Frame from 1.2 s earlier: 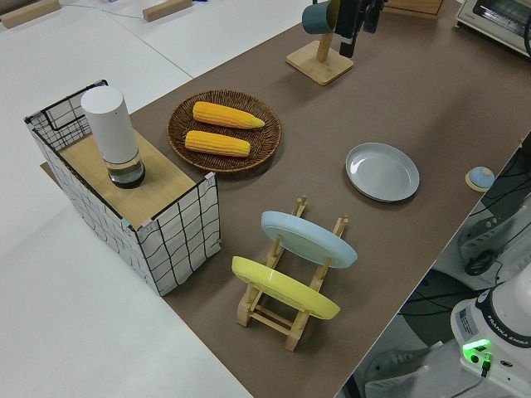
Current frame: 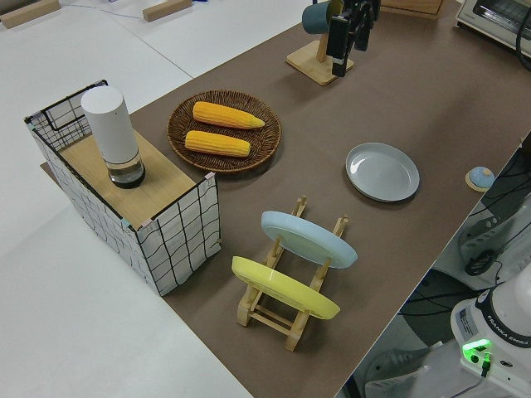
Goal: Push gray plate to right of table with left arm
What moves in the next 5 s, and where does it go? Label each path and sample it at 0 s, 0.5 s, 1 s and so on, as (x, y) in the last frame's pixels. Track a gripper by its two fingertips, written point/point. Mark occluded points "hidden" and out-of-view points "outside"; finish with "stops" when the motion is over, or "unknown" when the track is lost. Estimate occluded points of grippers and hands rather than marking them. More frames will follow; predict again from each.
gray plate: (382, 172) (382, 172) (382, 172) (382, 172) (380, 171) (376, 168) (372, 165) (371, 162) (371, 159) (374, 151) (390, 128)
black robot gripper: (339, 75)/(360, 50) (340, 114)/(360, 88) (343, 142)/(362, 117) (346, 170)/(363, 146) (348, 183)/(362, 164) (349, 185)/(359, 172) (350, 187)/(355, 180) (351, 185)/(355, 178) (353, 182)/(357, 176) (359, 174)/(362, 168) (381, 151)/(384, 144)

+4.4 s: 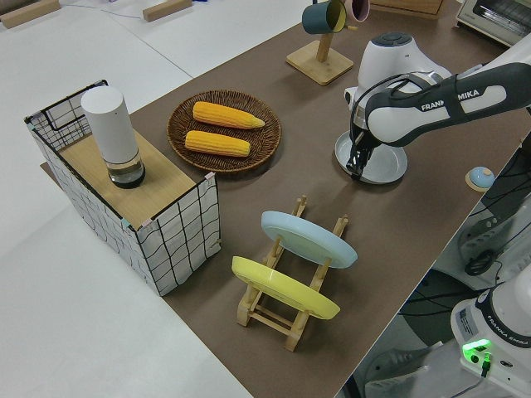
gray plate: (371, 156) (387, 133) (402, 112) (415, 104) (428, 97) stops
black robot gripper: (354, 179)/(358, 173) (377, 156)/(380, 149) (398, 134)/(401, 127) (413, 127)/(416, 120) (428, 120)/(431, 112) (434, 111)/(435, 98) (424, 97)/(425, 80) (399, 77)/(403, 63) (376, 66)/(388, 50) (354, 55)/(373, 37) (338, 46)/(362, 27)

